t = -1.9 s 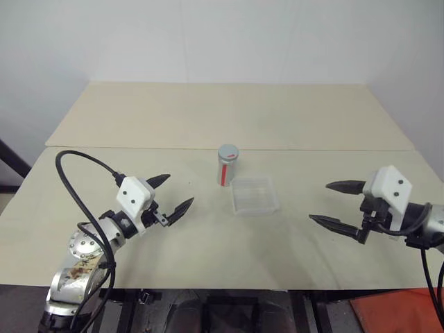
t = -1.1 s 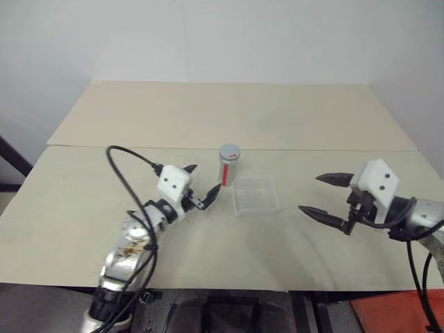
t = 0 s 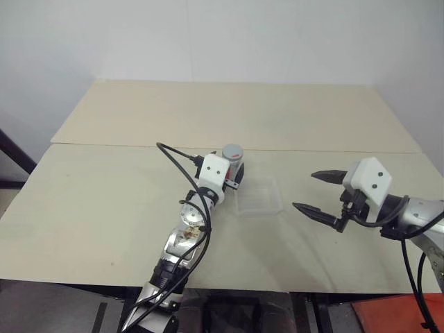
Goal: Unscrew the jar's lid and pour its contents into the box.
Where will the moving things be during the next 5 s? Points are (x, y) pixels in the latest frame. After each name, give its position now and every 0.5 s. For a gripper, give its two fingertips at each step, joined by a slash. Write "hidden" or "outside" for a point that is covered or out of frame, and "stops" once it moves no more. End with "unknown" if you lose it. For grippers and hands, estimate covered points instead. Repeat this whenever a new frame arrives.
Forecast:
silver jar with red stripe: (231, 168) (231, 168) (226, 166) (222, 164) (223, 165) (224, 166) (224, 166) (235, 182) (240, 187) (234, 181) (228, 171)
grey lid with red mark: (232, 153) (232, 153) (228, 151) (223, 150) (224, 151) (225, 152) (225, 152) (236, 168) (241, 173) (236, 167) (229, 158)
left gripper: (216, 151)/(244, 162) (221, 151)/(243, 160) (217, 152)/(237, 163) (214, 153)/(231, 167) (216, 156)/(231, 171) (217, 157)/(232, 172) (218, 157)/(232, 173) (229, 172)/(245, 187) (234, 175)/(250, 194) (229, 169)/(244, 186) (221, 161)/(236, 175)
right gripper: (310, 175)/(292, 203) (311, 174)/(291, 202) (284, 161)/(262, 187) (256, 148)/(233, 172) (235, 137)/(209, 158) (232, 138)/(207, 158) (228, 140)/(208, 156) (229, 155)/(224, 178) (236, 160)/(235, 194) (245, 153)/(236, 190) (240, 139)/(216, 167)

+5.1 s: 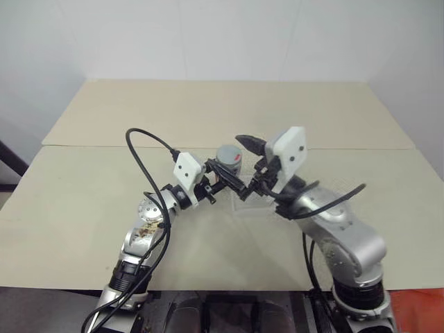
silver jar with red stripe: (228, 169) (228, 168) (228, 168) (232, 178) (237, 192) (237, 193) (237, 190) (237, 189) (236, 188) stops
grey lid with red mark: (229, 156) (230, 155) (230, 155) (234, 164) (239, 179) (238, 179) (238, 177) (239, 176) (237, 175) (233, 175) (234, 177)
left gripper: (221, 160)/(235, 175) (221, 159)/(235, 173) (221, 159)/(235, 173) (225, 167)/(240, 183) (232, 179)/(246, 198) (231, 179)/(247, 197) (231, 178)/(246, 193) (231, 178)/(245, 193) stops
right gripper: (235, 137)/(207, 160) (235, 141)/(207, 160) (231, 144)/(212, 157) (231, 152)/(219, 172) (236, 163)/(235, 193) (249, 159)/(251, 193) (252, 146)/(239, 179) (241, 151)/(218, 174) (245, 156)/(222, 178) (263, 163)/(240, 186) (275, 163)/(251, 184)

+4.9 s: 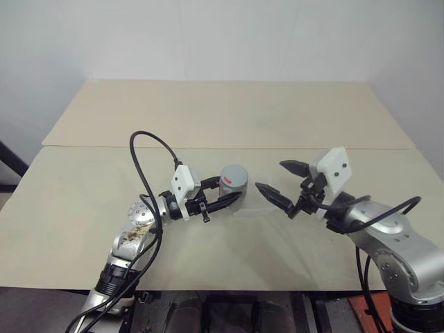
silver jar with red stripe: (232, 189) (233, 190) (234, 190) (234, 190) (234, 190) (232, 188) (229, 184) (225, 176) (246, 153) (262, 150) (251, 144)
grey lid with red mark: (234, 177) (235, 178) (236, 178) (236, 178) (242, 165) (274, 170) (295, 204) (306, 225) (310, 227) stops
left gripper: (228, 179)/(242, 192) (229, 179)/(243, 193) (229, 179)/(243, 194) (230, 180)/(243, 194) (230, 180)/(243, 194) (228, 178)/(242, 192) (225, 174)/(239, 188) (222, 165)/(237, 180) (247, 147)/(257, 151) (267, 150)/(272, 155) (253, 141)/(258, 141)
right gripper: (280, 162)/(255, 182) (254, 165)/(232, 189) (240, 163)/(219, 187) (236, 162)/(218, 182) (241, 152)/(226, 166) (276, 160)/(259, 169) (299, 196)/(281, 203) (327, 200)/(303, 214) (320, 200)/(296, 222) (314, 200)/(291, 224) (313, 198)/(289, 222)

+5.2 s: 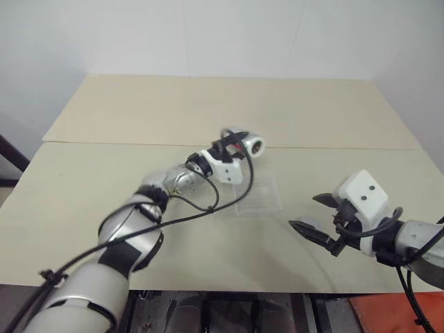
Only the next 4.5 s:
silver jar with red stripe: (244, 141) (235, 132) (243, 125) (260, 145) (240, 142) (209, 152) (197, 165) stops
small brown pellet: hidden hidden hidden (266, 180) (267, 200) stops
left gripper: (244, 136)/(249, 133) (236, 126)/(245, 129) (247, 125)/(254, 122) (266, 145)/(271, 149) (241, 138)/(251, 144) (202, 142)/(219, 151) (188, 157)/(208, 165) (182, 164)/(210, 175) (182, 171)/(206, 191) (183, 180)/(203, 212)
right gripper: (312, 198)/(289, 221) (307, 197)/(284, 222) (304, 200)/(282, 224) (304, 203)/(282, 228) (306, 202)/(283, 227) (305, 202)/(282, 227) (302, 202)/(280, 226) (300, 204)/(279, 229) (317, 206)/(299, 234) (345, 206)/(332, 239)

